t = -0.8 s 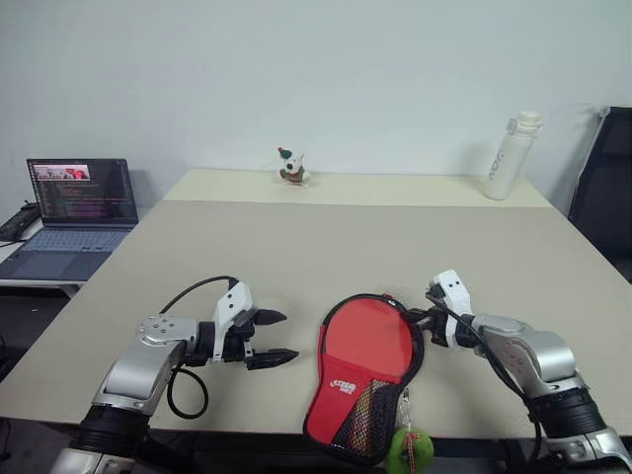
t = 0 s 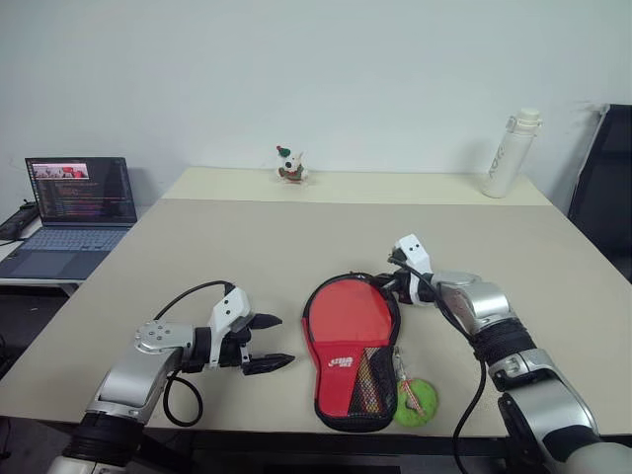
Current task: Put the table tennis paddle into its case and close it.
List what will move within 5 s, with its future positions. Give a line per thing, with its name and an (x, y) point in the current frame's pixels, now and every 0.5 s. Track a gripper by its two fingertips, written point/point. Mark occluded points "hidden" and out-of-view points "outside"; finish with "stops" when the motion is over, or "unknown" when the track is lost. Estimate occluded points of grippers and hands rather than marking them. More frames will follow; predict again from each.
red table tennis paddle case: (353, 351) (353, 351) (361, 351) (361, 351) (361, 351) (361, 351) (363, 353) (370, 355) (371, 355) (363, 355) (355, 355)
green plush keychain: (414, 400) (414, 396) (422, 399) (422, 399) (421, 399) (426, 392) (438, 388) (443, 418) (427, 465) (402, 458) (377, 450)
left gripper: (282, 321)/(295, 357) (290, 305)/(302, 342) (328, 290)/(337, 325) (359, 294)/(364, 331) (362, 300)/(366, 338) (365, 304)/(367, 342) (369, 307)/(371, 345) (377, 308)/(378, 348) (379, 309)/(380, 349) (353, 305)/(357, 344) (326, 301)/(334, 339)
right gripper: (373, 277)/(377, 285) (370, 276)/(362, 282) (404, 278)/(386, 298) (431, 352)/(419, 384) (425, 367)/(409, 396) (429, 371)/(418, 393) (441, 369)/(436, 380) (448, 403)/(444, 415) (437, 457)/(436, 465) (418, 382)/(415, 397) (399, 307)/(394, 330)

